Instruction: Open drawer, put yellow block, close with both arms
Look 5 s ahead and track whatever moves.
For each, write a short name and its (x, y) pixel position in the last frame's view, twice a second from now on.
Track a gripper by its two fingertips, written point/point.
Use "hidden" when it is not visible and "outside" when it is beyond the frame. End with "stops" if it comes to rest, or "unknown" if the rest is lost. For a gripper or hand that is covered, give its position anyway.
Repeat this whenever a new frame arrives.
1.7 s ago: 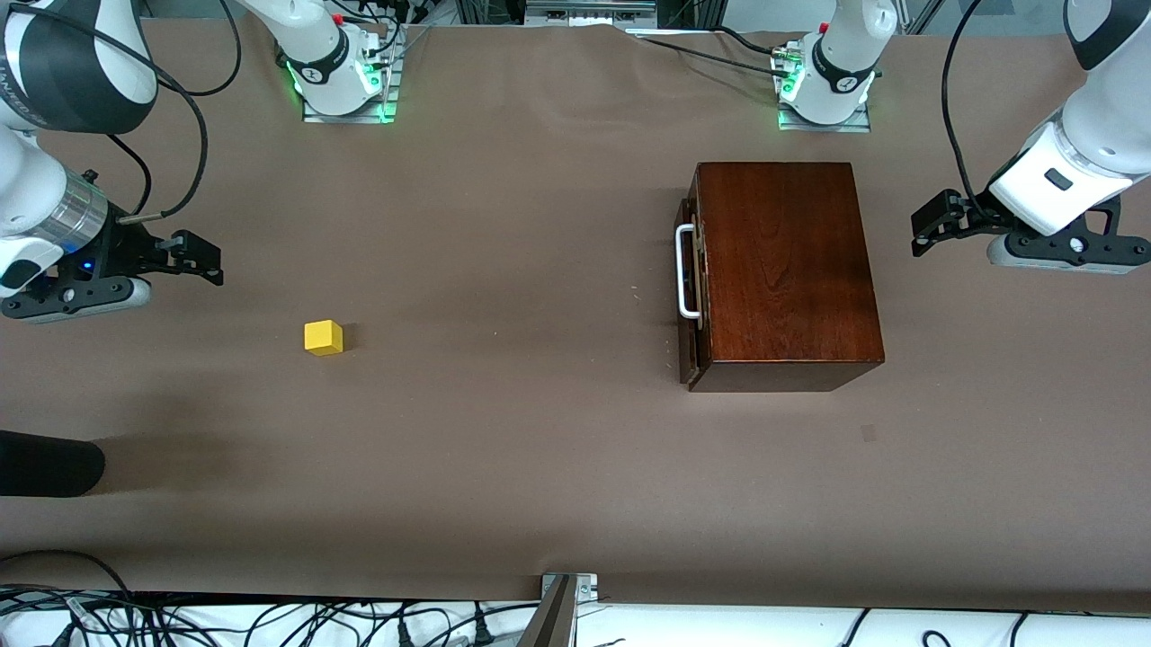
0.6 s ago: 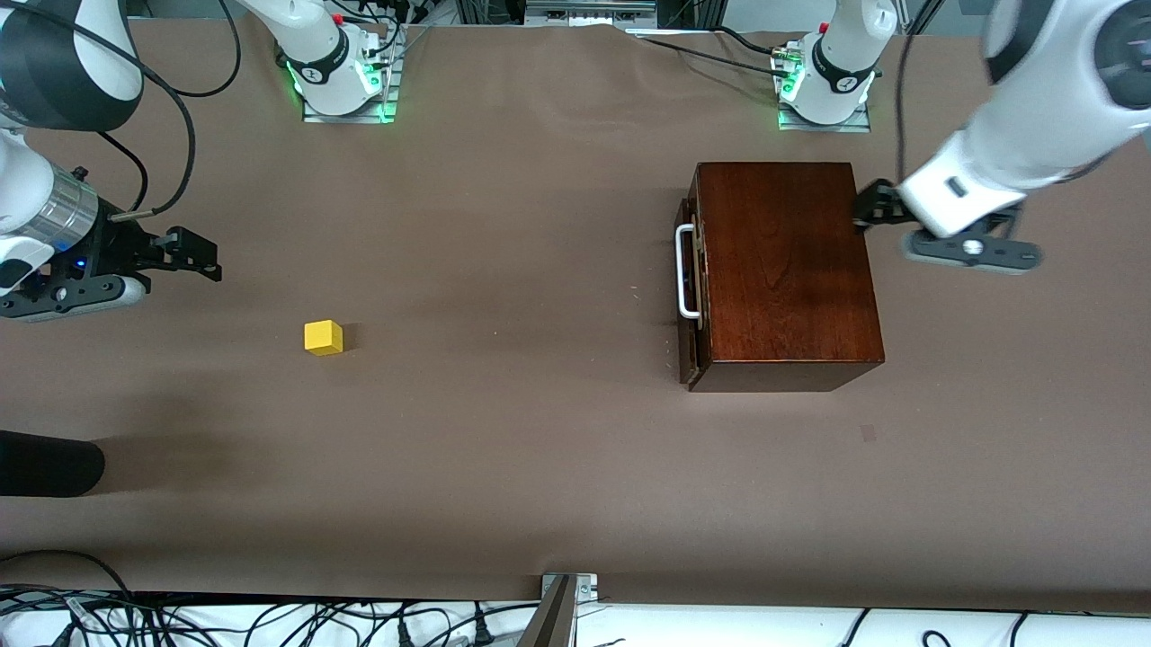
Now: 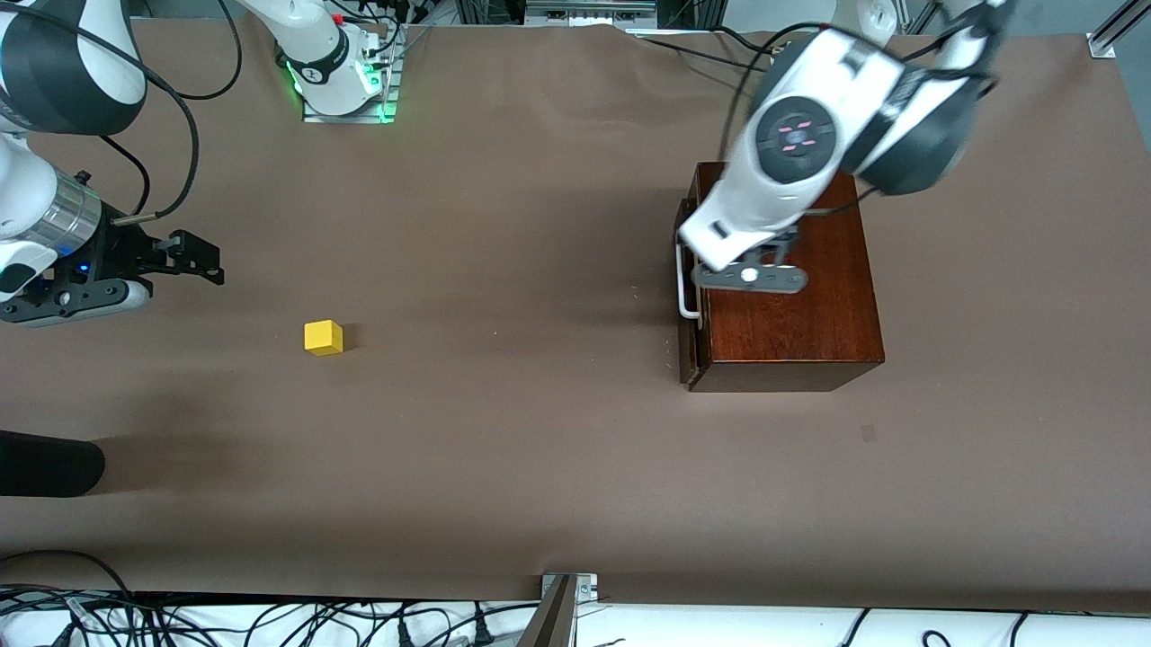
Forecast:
wooden drawer with white handle: (772, 273) (772, 273) (772, 273) (772, 273) (769, 273) (757, 273) (740, 273) (719, 273) (709, 273) stops
robot's left gripper: (701, 239)/(763, 243) (643, 263)/(698, 261) (633, 261)/(686, 258) (636, 261)/(688, 258) (634, 264)/(685, 260) (628, 269)/(678, 265) (600, 267)/(649, 262) (573, 266)/(622, 262) (568, 263)/(617, 259) (575, 247)/(627, 241) (635, 219)/(698, 206)
robot's right gripper: (153, 291)/(219, 279) (151, 291)/(217, 279) (151, 292)/(216, 279) (151, 292)/(216, 279) (151, 292)/(216, 279) (152, 292)/(217, 279) (153, 293)/(218, 281) (153, 294)/(218, 281) (158, 294)/(223, 281) (210, 298)/(267, 285) (266, 322)/(317, 311)

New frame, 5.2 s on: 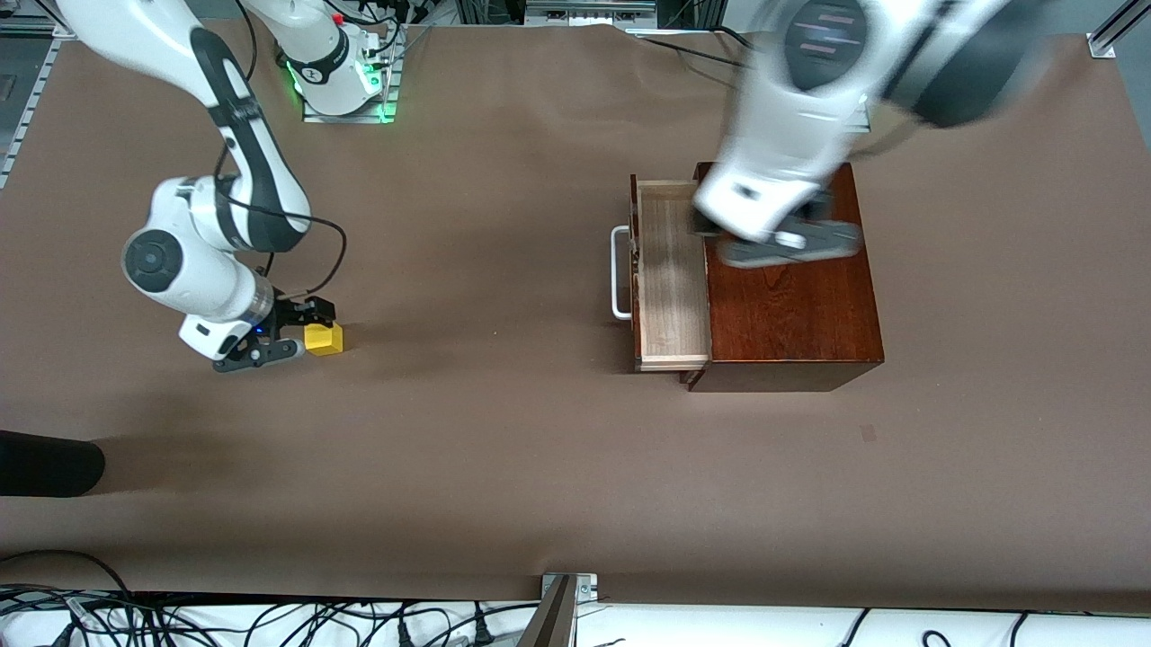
yellow block: (324, 338) (324, 338) (333, 339) (379, 347) (463, 331) (595, 272) (656, 229) (665, 228) (660, 239) stops
robot's left gripper: (718, 228)/(787, 219) (868, 241)/(942, 247) (911, 253)/(979, 261) (935, 238)/(1005, 244) stops
robot's right gripper: (279, 334)/(327, 323) (296, 341)/(339, 332) (314, 343)/(341, 337) (339, 362)/(367, 352) (443, 343)/(469, 322) (588, 282)/(604, 256) (658, 235)/(664, 209) (665, 241)/(667, 217) (661, 251)/(662, 228) (660, 256)/(662, 222) (641, 260)/(653, 216)

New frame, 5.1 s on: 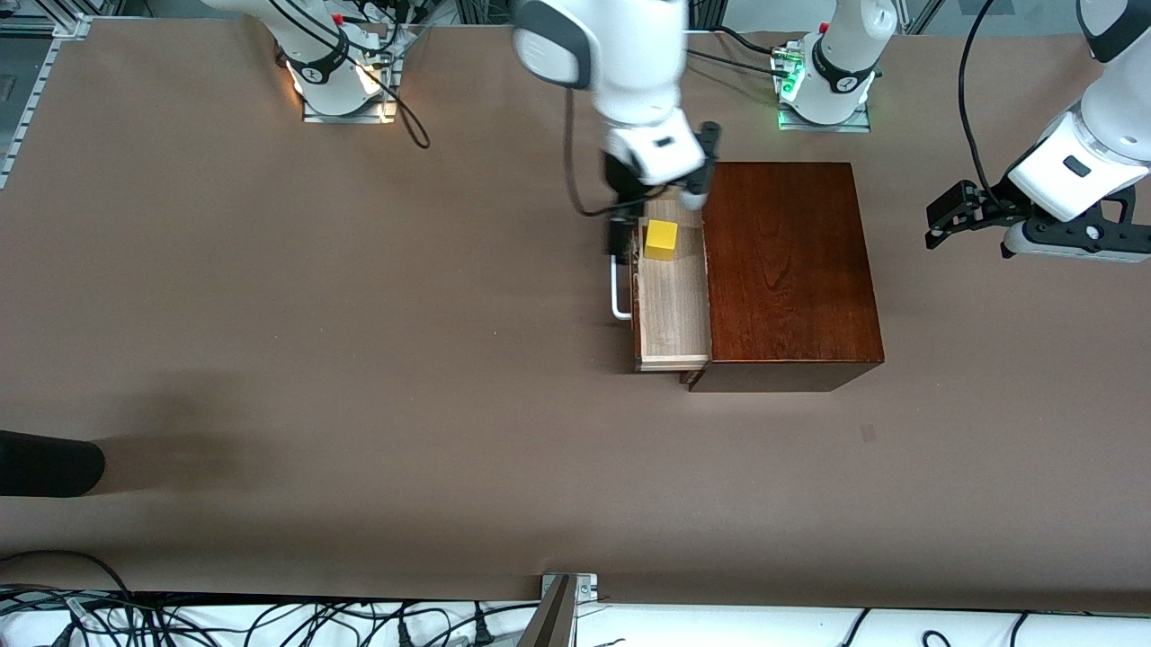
wooden drawer with white handle: (705, 273) (705, 273) (705, 273) (705, 273) (705, 273) (706, 273) (713, 273) (738, 273) (772, 273) stops
robot's left gripper: (935, 239)/(1007, 246) (890, 215)/(959, 228) (763, 186)/(812, 226) (639, 190)/(664, 243) (591, 212)/(599, 264) (594, 227)/(587, 274) (622, 226)/(616, 275) (648, 227)/(647, 277) (677, 241)/(679, 291) (681, 239)/(688, 294) (815, 248)/(851, 309)
robot's right gripper: (626, 261)/(641, 216) (433, 310)/(487, 260) (210, 296)/(283, 258) (166, 251)/(237, 229) (151, 250)/(223, 233) (140, 250)/(212, 235) stops

